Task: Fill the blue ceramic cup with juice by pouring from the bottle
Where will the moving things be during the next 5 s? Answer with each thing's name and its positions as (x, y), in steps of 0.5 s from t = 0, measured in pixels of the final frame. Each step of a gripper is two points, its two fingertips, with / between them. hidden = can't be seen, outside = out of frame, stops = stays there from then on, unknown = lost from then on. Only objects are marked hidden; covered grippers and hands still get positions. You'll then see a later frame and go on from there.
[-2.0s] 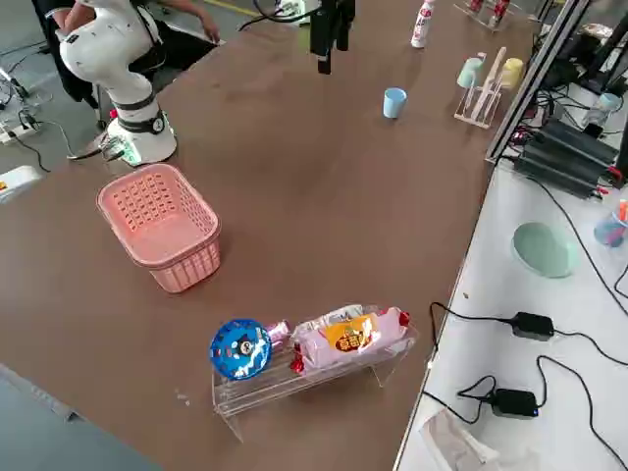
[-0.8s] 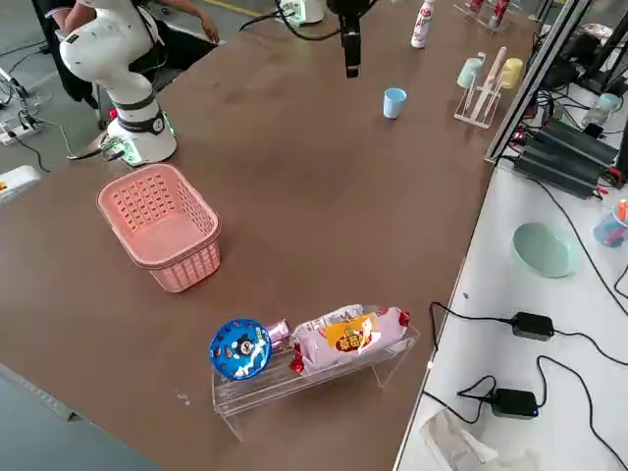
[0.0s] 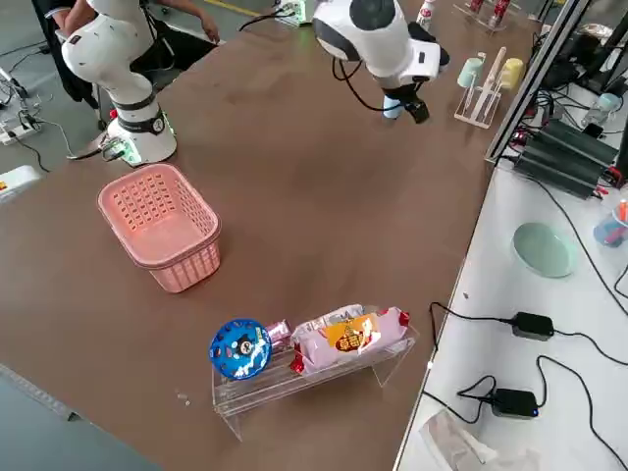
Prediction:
robot's left gripper: outside outside outside (423, 1)/(440, 10) (419, 7)/(436, 17) (418, 9)/(435, 19) (418, 12)/(436, 20) (416, 15)/(432, 23) (417, 18)/(429, 23) (420, 17)/(431, 22) (422, 14)/(433, 20)
robot's right gripper: (419, 119)/(397, 95) (424, 129)/(401, 112) (410, 127)/(388, 113) (396, 134)/(377, 120) (401, 128)/(382, 114) (402, 126)/(382, 114) (403, 122)/(383, 110) (399, 123)/(380, 111) (398, 118)/(378, 106) stops

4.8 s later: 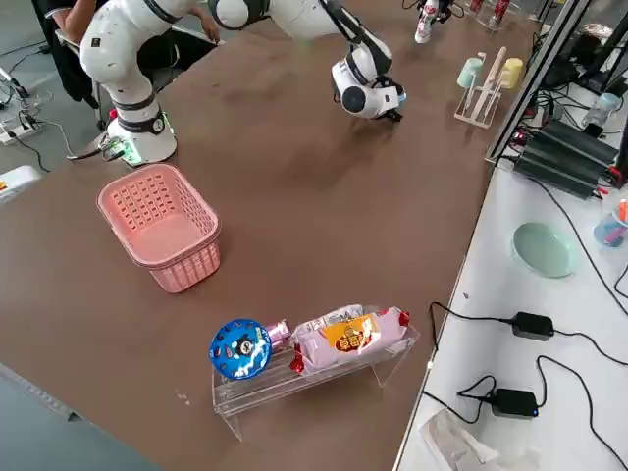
white and pink juice bottle: (428, 19) (433, 19) (433, 25) (432, 33) (432, 41) (424, 50) (420, 56) (418, 62) (416, 65) stops
robot's left gripper: (422, 14)/(433, 19) (427, 13)/(438, 19) (434, 16)/(445, 22) (432, 31)/(443, 36) (424, 44)/(436, 49) (415, 56)/(427, 60) (411, 63)/(423, 66) (410, 69)/(423, 72) (410, 73)/(423, 75) (409, 74)/(421, 76) (404, 76)/(417, 77)

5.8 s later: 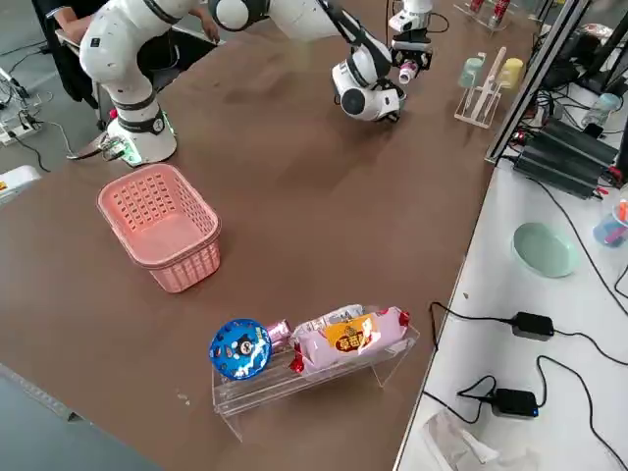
white and pink juice bottle: (409, 68) (409, 68) (409, 68) (408, 68) (413, 61) (424, 45) (431, 32) (432, 22) (433, 16) (433, 23) (429, 25)
robot's left gripper: (404, 75)/(416, 76) (404, 75)/(416, 76) (403, 75)/(415, 76) (401, 76)/(414, 77) (405, 74)/(418, 76) (416, 54)/(429, 57) (425, 37)/(436, 39) (431, 13)/(441, 17) (430, 12)/(441, 16) (430, 18)/(440, 21) (422, 26)/(433, 29)
robot's right gripper: (395, 116)/(382, 108) (395, 116)/(382, 108) (395, 116)/(382, 108) (395, 116)/(382, 108) (396, 116)/(382, 108) (397, 117)/(381, 107) (398, 118)/(382, 108) (400, 121)/(383, 109) (403, 120)/(384, 107) (402, 122)/(383, 108) (406, 125)/(385, 114)

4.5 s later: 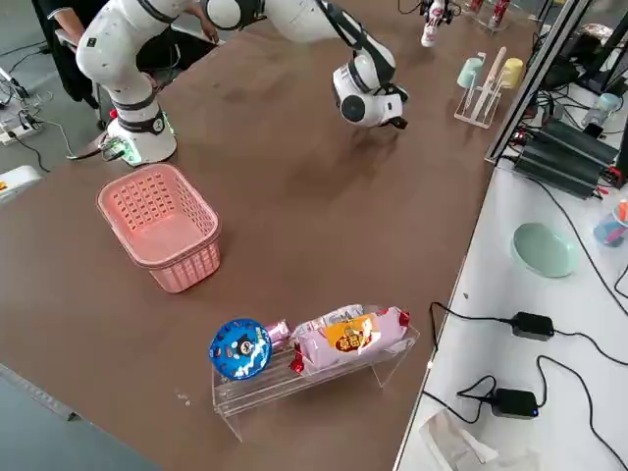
robot's left gripper: (430, 18)/(440, 21) (422, 26)/(433, 29) (419, 26)/(431, 30) (417, 23)/(436, 28) (417, 22)/(436, 28) (415, 21)/(435, 26) (417, 16)/(437, 21) (420, 11)/(440, 16) outside/(448, 3) outside outside
robot's right gripper: (402, 122)/(383, 108) (406, 125)/(385, 114) (409, 127)/(387, 117) (412, 131)/(390, 118) (417, 133)/(397, 116) (422, 134)/(406, 113) (420, 137)/(413, 113) (408, 141)/(411, 117) (388, 144)/(401, 120) (367, 136)/(388, 114) (356, 109)/(381, 90)

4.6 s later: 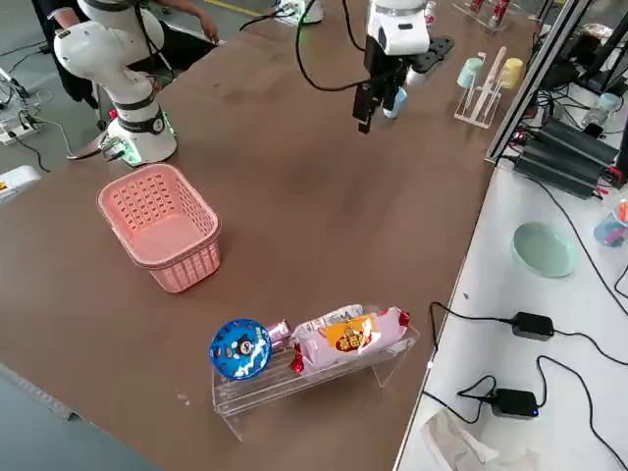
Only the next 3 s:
robot's right gripper: (364, 131)/(386, 109) (352, 99)/(378, 81) (317, 82)/(344, 67) (320, 65)/(344, 49) (321, 65)/(346, 49) stops

